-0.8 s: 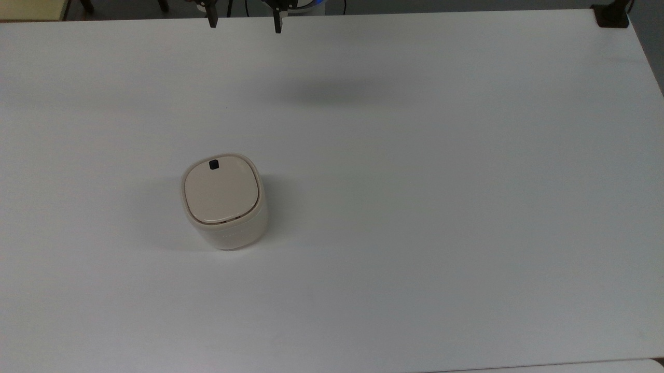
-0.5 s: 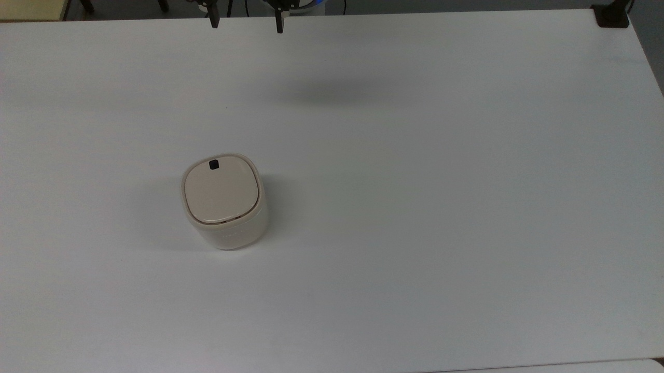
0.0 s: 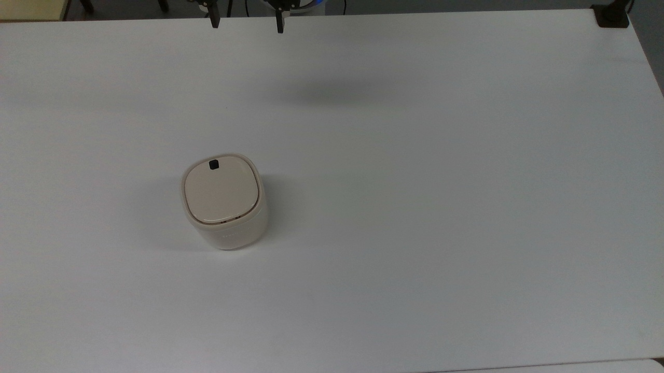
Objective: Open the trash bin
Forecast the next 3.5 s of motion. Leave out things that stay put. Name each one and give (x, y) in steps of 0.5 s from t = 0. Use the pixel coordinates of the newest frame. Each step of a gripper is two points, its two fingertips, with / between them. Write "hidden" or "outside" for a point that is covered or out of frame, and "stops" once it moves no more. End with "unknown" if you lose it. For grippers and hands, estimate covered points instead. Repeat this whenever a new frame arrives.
gripper: (221, 28)/(279, 32) (212, 40)/(269, 44) (199, 119)/(214, 123) (206, 158)/(206, 159) (210, 169)/(210, 169) (209, 170)/(209, 170) (195, 118)/(195, 118) (240, 46)/(253, 54)

